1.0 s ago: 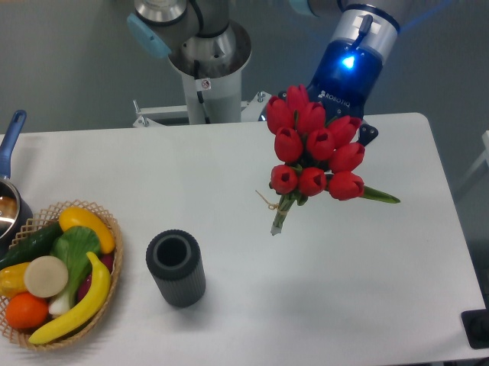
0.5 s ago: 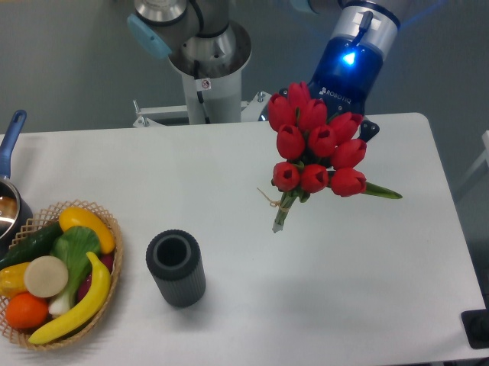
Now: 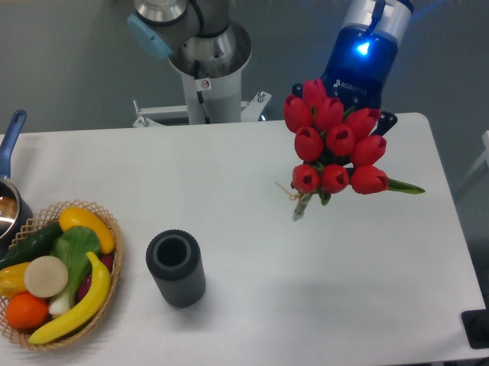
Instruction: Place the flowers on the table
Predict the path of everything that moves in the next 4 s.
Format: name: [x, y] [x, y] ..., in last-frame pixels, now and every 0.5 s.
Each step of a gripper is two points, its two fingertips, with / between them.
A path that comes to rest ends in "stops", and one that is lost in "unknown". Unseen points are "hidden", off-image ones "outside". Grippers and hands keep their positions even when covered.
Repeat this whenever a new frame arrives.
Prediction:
bouquet of red tulips: [335, 148] [319, 150] [290, 164] [279, 178] [274, 195] [271, 210] [270, 219] [268, 228] [267, 236]
gripper: [334, 176]/[307, 167] [328, 168]/[304, 160] [308, 155]/[289, 147] [300, 168]/[284, 158] [292, 189]/[277, 178] [292, 198]/[277, 188] [294, 205]/[279, 194] [295, 212]/[280, 202] [298, 215]/[277, 200]

